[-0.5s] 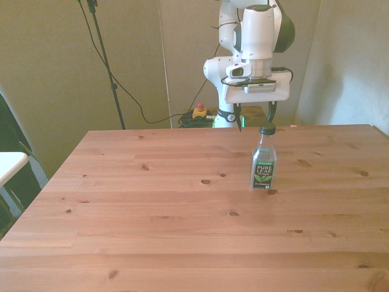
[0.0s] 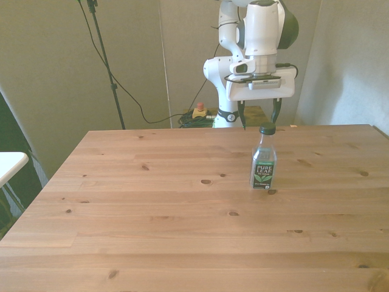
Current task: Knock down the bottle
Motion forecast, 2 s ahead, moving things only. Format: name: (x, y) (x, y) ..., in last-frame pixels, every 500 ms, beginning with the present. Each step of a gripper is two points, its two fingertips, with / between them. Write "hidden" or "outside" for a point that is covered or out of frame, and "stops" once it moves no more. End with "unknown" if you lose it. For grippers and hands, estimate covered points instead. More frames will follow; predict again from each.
robot gripper: (245, 130)/(272, 128) (264, 133)/(286, 133) (268, 132)/(275, 132) (266, 131)/(269, 131) (266, 134)/(270, 134)

